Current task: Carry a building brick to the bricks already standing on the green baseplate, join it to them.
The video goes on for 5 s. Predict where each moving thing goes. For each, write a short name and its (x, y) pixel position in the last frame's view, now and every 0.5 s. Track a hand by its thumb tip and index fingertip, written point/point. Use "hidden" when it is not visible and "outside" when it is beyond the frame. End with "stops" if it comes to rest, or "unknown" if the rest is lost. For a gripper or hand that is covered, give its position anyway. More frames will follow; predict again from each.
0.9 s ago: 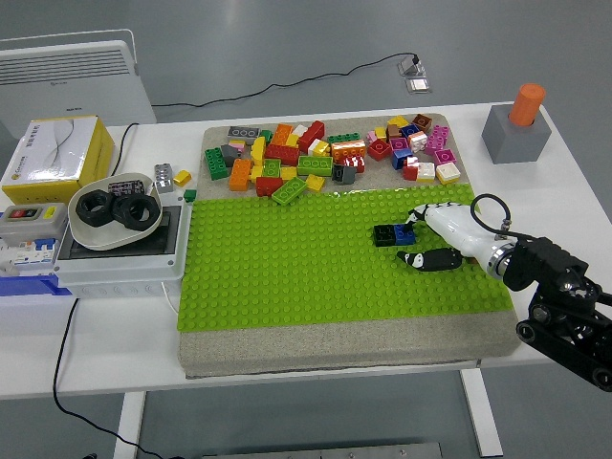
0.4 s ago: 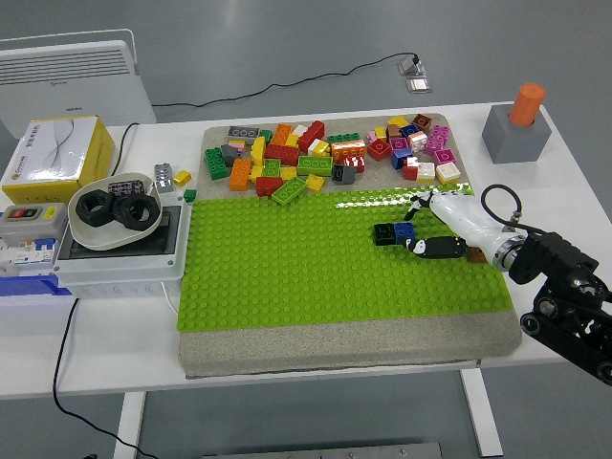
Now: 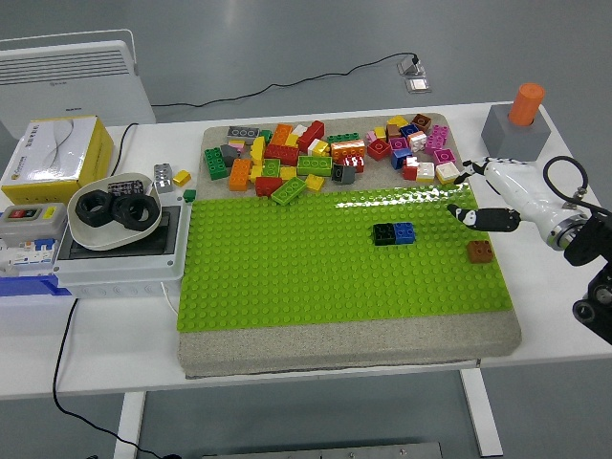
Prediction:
white five-fingered robot hand: (448, 207)/(455, 183) (492, 248)/(481, 216) (499, 259)/(484, 224) (494, 261)/(482, 228) (491, 265)/(481, 232) (484, 255)/(479, 222) (477, 223)/(484, 195) (479, 222)/(486, 195) (480, 224)/(485, 199) (476, 233)/(480, 207) (473, 237)/(478, 211)

